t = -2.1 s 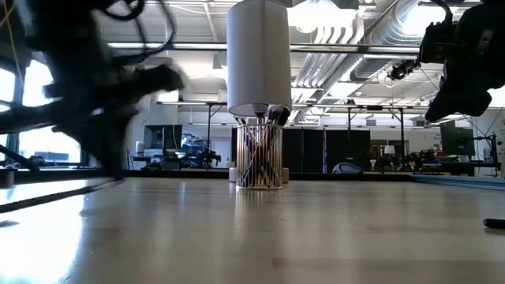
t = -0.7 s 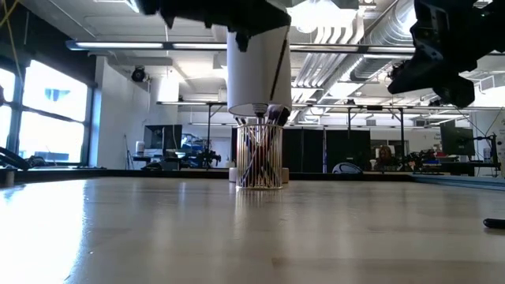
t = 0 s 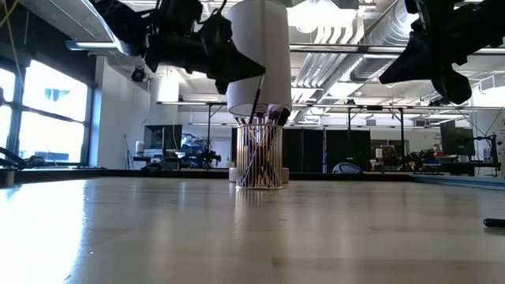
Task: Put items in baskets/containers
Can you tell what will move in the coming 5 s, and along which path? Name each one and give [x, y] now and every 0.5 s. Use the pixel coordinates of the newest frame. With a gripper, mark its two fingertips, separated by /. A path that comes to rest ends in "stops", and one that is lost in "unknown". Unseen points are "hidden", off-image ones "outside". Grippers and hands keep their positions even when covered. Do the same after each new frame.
slim black makeup brush: [255, 108] [256, 144] [256, 148] stops
slim black makeup brush: [497, 224] [497, 224] [497, 224] [497, 224] [497, 224] [497, 224] [497, 224] [497, 224] [497, 224] [482, 201] [409, 123]
robot's left gripper: [266, 72]/[266, 72] [266, 99]/[267, 95] [270, 85]/[272, 80] [263, 42]/[263, 42] [210, 97]/[210, 97] [192, 63]/[192, 63] [207, 45]/[207, 45] [221, 38]/[221, 38] [220, 37]/[220, 37] [255, 26]/[254, 15] [294, 28]/[290, 14]
robot's right gripper: [380, 80]/[380, 80] [380, 80]/[380, 80] [383, 81]/[383, 81] [388, 80]/[388, 80] [370, 31]/[370, 31] outside outside outside outside outside outside

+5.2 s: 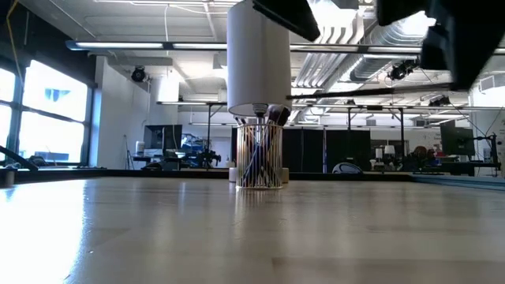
slim black makeup brush: [380, 92] [337, 62] [331, 52] [321, 56] hidden hidden hidden hidden hidden [266, 39] [263, 89]
robot's left gripper: [314, 38]/[311, 31] [314, 66]/[311, 71] [308, 81]/[307, 82] [302, 87]/[302, 87] [260, 106]/[260, 106] outside outside outside outside [229, 4]/outside [163, 7]/outside
robot's right gripper: [464, 89]/[464, 89] [408, 57]/[408, 57] [406, 52]/[406, 52] [395, 43]/[393, 54] [456, 38]/[453, 57] outside outside outside outside [263, 2]/[264, 4] [257, 42]/[257, 42]

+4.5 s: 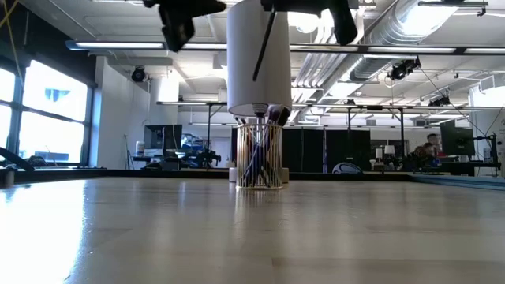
slim black makeup brush: [266, 39] [263, 89] [261, 134] [260, 145] [260, 147] stops
robot's left gripper: [229, 4]/outside [163, 7]/outside [152, 11]/outside [138, 24]/[130, 14] [157, 61]/[150, 56] [154, 83]/[149, 78] [120, 71]/[113, 65] [124, 70]/[117, 64] stops
robot's right gripper: [263, 2]/[264, 4] [257, 42]/[257, 42] [249, 100]/[252, 102] [255, 43]/[264, 56] [287, 14]/[288, 16] [307, 6]/[307, 6] [307, 10]/[307, 10] [328, 34]/[328, 34] [378, 92]/[378, 92] [405, 110]/[405, 110] [405, 103]/[405, 103]

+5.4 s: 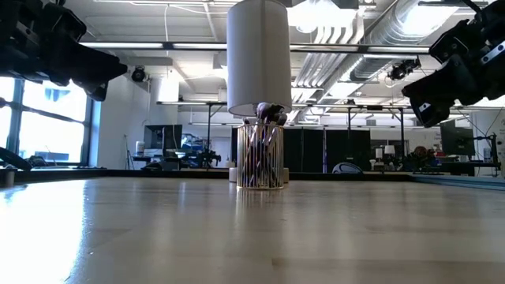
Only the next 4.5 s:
robot's right gripper: [405, 92]/[405, 92] [414, 88]/[414, 88] [418, 83]/[418, 83] stops

